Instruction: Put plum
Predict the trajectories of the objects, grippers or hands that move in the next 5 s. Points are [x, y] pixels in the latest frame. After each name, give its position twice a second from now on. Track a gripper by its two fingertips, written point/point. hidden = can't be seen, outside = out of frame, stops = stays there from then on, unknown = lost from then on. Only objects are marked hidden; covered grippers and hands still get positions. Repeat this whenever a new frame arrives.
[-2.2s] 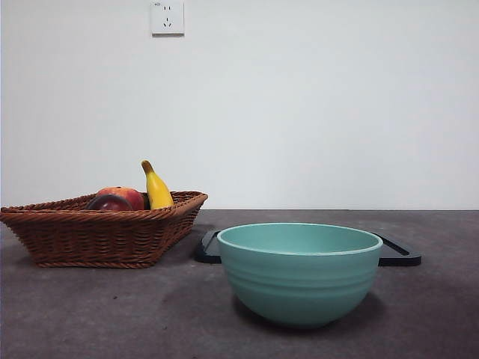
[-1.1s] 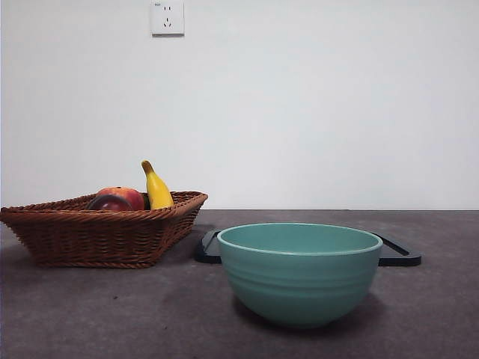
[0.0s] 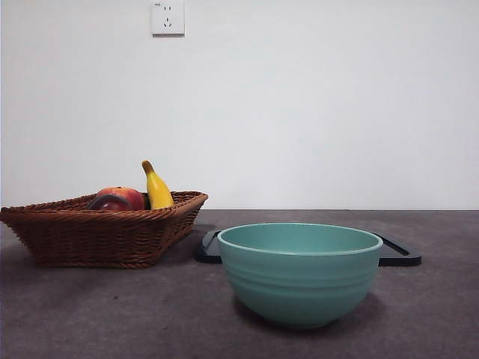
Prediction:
dark red plum: [109, 218] [109, 218] [109, 218] [109, 218] [107, 215] [113, 198] [193, 87] [297, 149] [301, 242] [298, 260] [297, 262]
left gripper: outside [32, 91]/[85, 61] [65, 163]/[117, 150] [81, 209]/[132, 206] [84, 214]/[130, 213] [92, 195]/[131, 192] [165, 92]/[207, 70] [261, 151]/[315, 131] [269, 232]/[322, 239] [272, 241]/[325, 255] [272, 134]/[322, 120]

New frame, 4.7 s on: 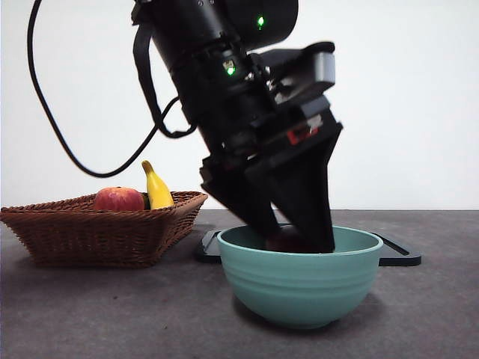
dark red plum: [297, 262] [297, 262] [297, 262] [297, 262] [297, 262] [297, 262] [299, 262] [274, 221] [305, 177] [296, 221] [296, 221]
teal ribbed bowl: [300, 274] [300, 274] [300, 274] [300, 274] [300, 274] [300, 274] [302, 274] [275, 230] [305, 182] [297, 227] [297, 227]
left gripper: [275, 235]/[329, 252] [238, 106]/[284, 76] [142, 93]/[179, 37] [83, 88]/[114, 15] [82, 92]/[112, 17] stops
right gripper: outside outside outside outside [402, 74]/[446, 122] [321, 212]/[369, 223] [334, 249]/[348, 250] [315, 207]/[324, 207] [337, 169]/[344, 171] [329, 213]/[336, 215] [328, 123]/[356, 131]

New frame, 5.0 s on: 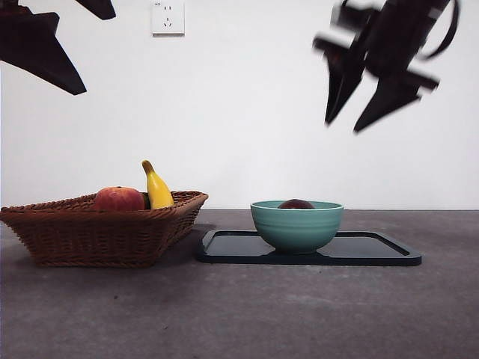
dark red plum: [296, 221] [296, 221] [296, 221] [296, 221] [296, 221] [296, 221] [296, 221] [296, 221] [299, 221] [305, 197] [272, 88]
left gripper: [82, 92]/[112, 17] [82, 92]/[112, 17] [83, 92]/[113, 17] [94, 90]/[124, 18] [181, 77]/[220, 25] [251, 100]/[295, 69] [274, 174]/[319, 160] [277, 211]/[324, 208] [282, 216]/[321, 216] [286, 190]/[324, 191] [255, 88]/[291, 81]
right gripper: [328, 123]/[356, 131] outside [464, 23]/[478, 47] [453, 61]/[478, 85] [453, 61]/[478, 85] [455, 62]/[478, 87] [463, 68]/[478, 92] [468, 71]/[478, 95] stops

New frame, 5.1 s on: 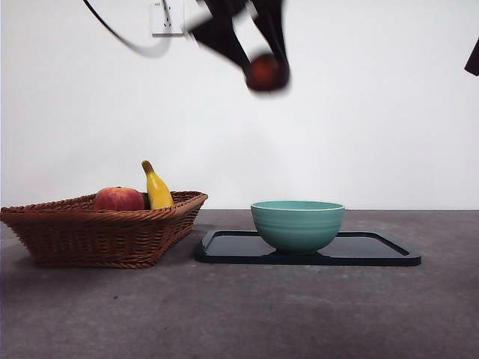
dark red plum: [267, 73] hidden [103, 47] [95, 164] [101, 215] stops
left gripper: [250, 73]/[286, 66] outside [76, 38]/[120, 33] [73, 155]/[114, 154] [86, 206]/[126, 210] [79, 206]/[125, 207] [73, 160]/[120, 149] [67, 77]/[106, 32] [39, 52]/[69, 0] stops
right gripper: [469, 72]/[478, 96] [466, 70]/[478, 94] [461, 67]/[478, 91] [461, 66]/[478, 91] [460, 65]/[478, 90] [456, 63]/[478, 87] [456, 63]/[478, 87] [455, 62]/[478, 87] [442, 62]/[471, 89] [405, 64]/[448, 96] [344, 123]/[383, 140]

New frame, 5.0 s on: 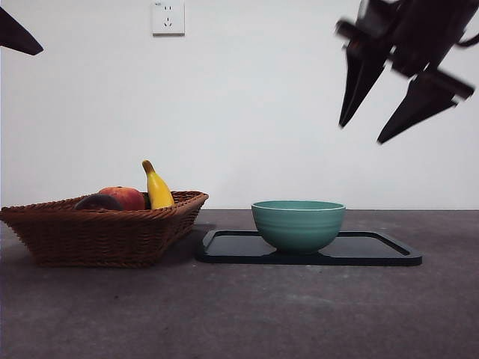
teal ribbed bowl: [298, 227] [298, 227] [298, 225] [300, 175] [304, 111] [305, 237] [305, 272] stops
left gripper: [39, 52]/[69, 0] [39, 52]/[69, 0] [39, 52]/[69, 0] [36, 54]/[66, 0] [36, 54]/[66, 0] [36, 54]/[66, 0] [36, 54]/[66, 0] [36, 54]/[66, 0] [34, 55]/[63, 0] [25, 57]/[50, 1] [32, 34]/[43, 8]
right gripper: [341, 126]/[380, 142] [318, 206]/[353, 218] [331, 211]/[337, 213] [335, 162]/[341, 164] [346, 89]/[357, 92] [345, 207]/[356, 208] [346, 242]/[358, 241] [333, 197]/[366, 206] [386, 16]/[417, 46] [450, 0]/[473, 20] [461, 4]/[470, 11]

